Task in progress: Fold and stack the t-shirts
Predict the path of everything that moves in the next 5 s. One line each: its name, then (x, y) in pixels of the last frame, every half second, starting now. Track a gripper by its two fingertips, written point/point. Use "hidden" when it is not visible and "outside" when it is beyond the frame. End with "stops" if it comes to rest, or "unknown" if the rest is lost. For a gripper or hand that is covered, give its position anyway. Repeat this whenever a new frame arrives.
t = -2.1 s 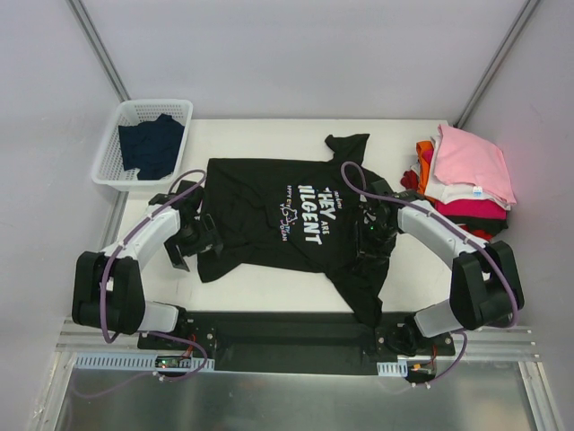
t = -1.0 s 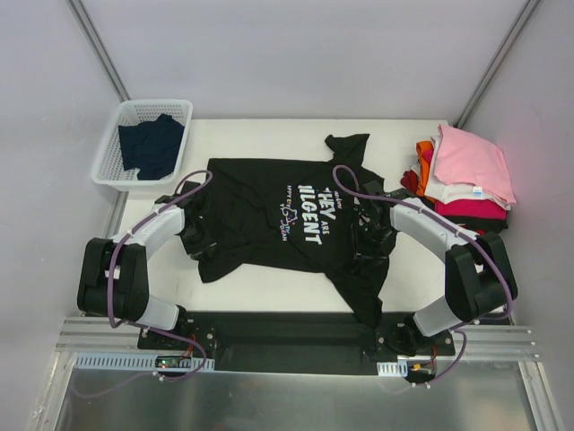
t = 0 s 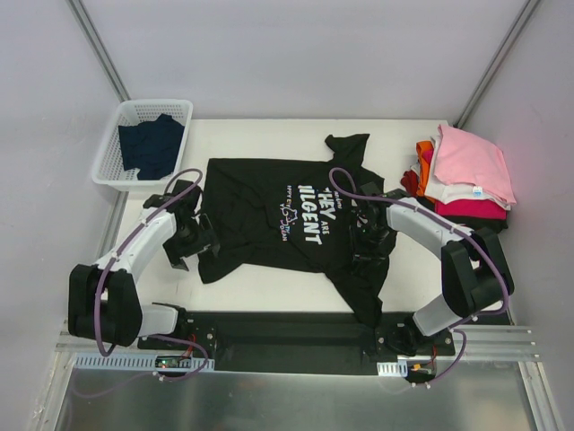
robot's left gripper: (188, 267)/(215, 255) (186, 253)/(212, 241) (193, 256)/(216, 242) (201, 258)/(214, 249) (202, 252)/(208, 248) (198, 252)/(204, 247) (200, 285)/(208, 278) (205, 270)/(213, 263) (208, 261)/(216, 254) stops
robot's right gripper: (353, 271)/(360, 272) (360, 266)/(367, 267) (355, 261)/(361, 262) (356, 256)/(363, 257) (360, 257)/(367, 258) (360, 261)/(367, 262) (360, 270)/(367, 271) (370, 295)/(379, 297) (367, 302)/(373, 304) (362, 300)/(369, 301) (363, 289)/(371, 291)

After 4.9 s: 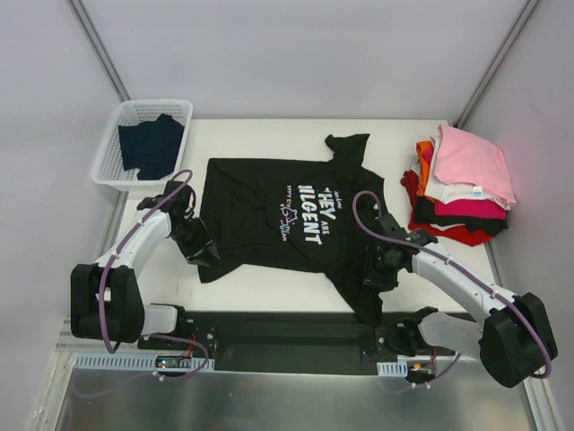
black printed t-shirt: (301, 221) (301, 221) (302, 222) (305, 227) (307, 234) (307, 235) (307, 235) (307, 235) (306, 238) stops
robot's left gripper: (209, 262)/(218, 256) (208, 263)/(218, 257) (211, 256)/(221, 250) (213, 255)/(222, 249) (213, 255)/(222, 249) (222, 267)/(231, 261) (225, 271)/(234, 265) (228, 281)/(230, 280) (231, 292)/(232, 291) (204, 289)/(230, 271) (235, 225)/(261, 211)
robot's right gripper: (363, 289)/(371, 291) (364, 295)/(364, 295) (353, 285)/(353, 285) (370, 320)/(370, 320) (364, 337)/(373, 338) (340, 292)/(340, 292) (315, 262)/(315, 262) (313, 257)/(313, 257) (313, 256)/(313, 256) (318, 249)/(319, 250) (348, 223)/(348, 223)

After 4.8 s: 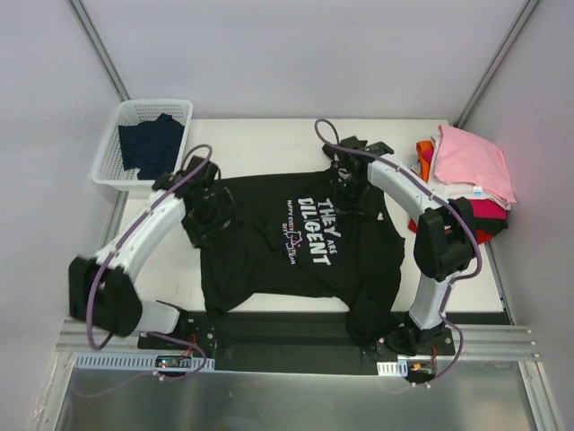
robot's left gripper: (214, 246)/(242, 230) (233, 214)/(261, 204) (225, 200)/(226, 199) (233, 193)/(244, 187) (237, 195)/(249, 190) (237, 196)/(248, 191) (235, 202)/(247, 196) (235, 204)/(247, 198) (232, 204)/(249, 196) (239, 198)/(254, 189) (235, 199)/(236, 199)
robot's right gripper: (336, 228)/(336, 228) (359, 215)/(359, 215) (366, 193)/(366, 193) (370, 168)/(386, 174) (371, 180)/(386, 188) (372, 187)/(375, 189) (382, 186)/(382, 186) (393, 187)/(393, 187) (380, 176)/(403, 190) (358, 190)/(365, 194) (348, 213)/(355, 216)

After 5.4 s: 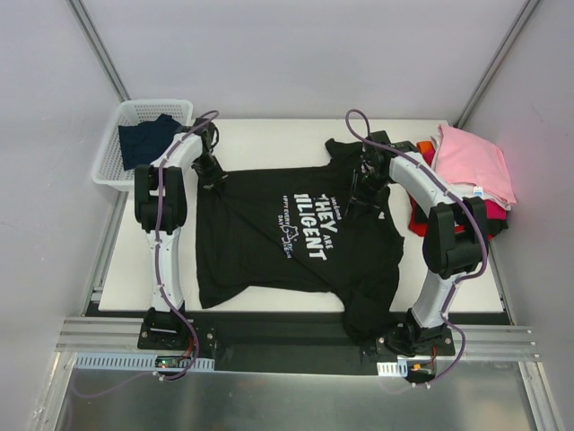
black printed t-shirt: (301, 233) (293, 231) (286, 229) (282, 228) (279, 228) (279, 227) (281, 225) stops
robot's left gripper: (220, 195)/(221, 195) (212, 192)/(213, 191) (210, 188)/(212, 187) (200, 175)/(226, 162) (203, 209)/(228, 197) (210, 214)/(235, 203) (226, 221)/(253, 214) (238, 198)/(264, 189) (229, 225)/(256, 215) (222, 241)/(249, 226) (224, 252)/(250, 234)
robot's right gripper: (347, 214)/(354, 216) (349, 217)/(355, 219) (352, 225)/(360, 227) (345, 217)/(364, 222) (337, 178)/(352, 183) (330, 160)/(345, 171) (342, 140)/(353, 153) (348, 164)/(358, 176) (351, 242)/(370, 247) (367, 284)/(387, 287) (365, 292)/(382, 296)

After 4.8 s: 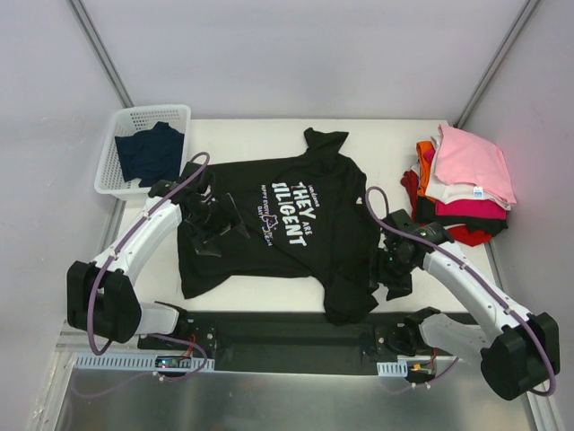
black printed t-shirt: (283, 223) (283, 223) (283, 223) (283, 223) (283, 223) (283, 224) (283, 226) (283, 226) (283, 226) (286, 225) (295, 219)
robot's left gripper: (222, 252)/(248, 235) (224, 258)/(250, 240) (223, 261)/(250, 244) (222, 263)/(249, 246) (226, 263)/(254, 247) (233, 264)/(261, 250) (230, 275)/(258, 260) (233, 255)/(262, 241) (247, 242)/(248, 241) (251, 236)/(251, 235) (264, 217)/(265, 217)
robot's right gripper: (368, 294)/(386, 298) (365, 303)/(379, 307) (362, 303)/(376, 307) (367, 296)/(367, 296) (364, 297)/(364, 297) (360, 313)/(360, 313) (334, 327)/(354, 323) (344, 296)/(368, 293) (335, 254)/(335, 254) (328, 244)/(328, 244) (343, 232)/(343, 232)

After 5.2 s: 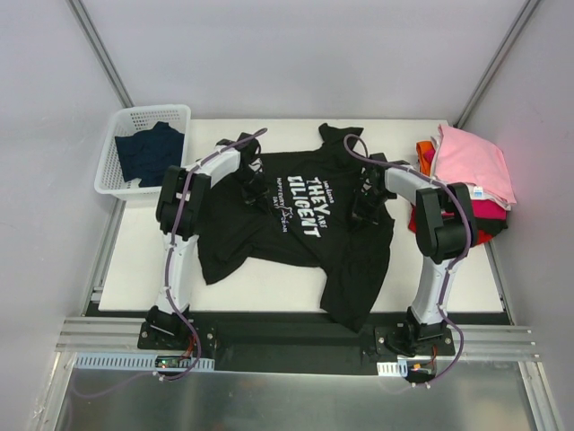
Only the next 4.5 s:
black printed t-shirt: (299, 217) (302, 222) (299, 225) (294, 227) stops
robot's left gripper: (270, 213)/(271, 213) (277, 223)/(278, 223) (257, 224)/(284, 215) (242, 262)/(271, 253) (210, 271)/(237, 257) (219, 277)/(221, 276) (206, 284)/(231, 272) (212, 285)/(220, 281) (210, 299)/(218, 295) (203, 305)/(210, 302)
robot's right gripper: (350, 232)/(350, 232) (364, 234)/(364, 234) (358, 225)/(367, 229) (360, 238)/(364, 240) (342, 241)/(346, 243) (329, 234)/(330, 235) (305, 233)/(305, 233) stops

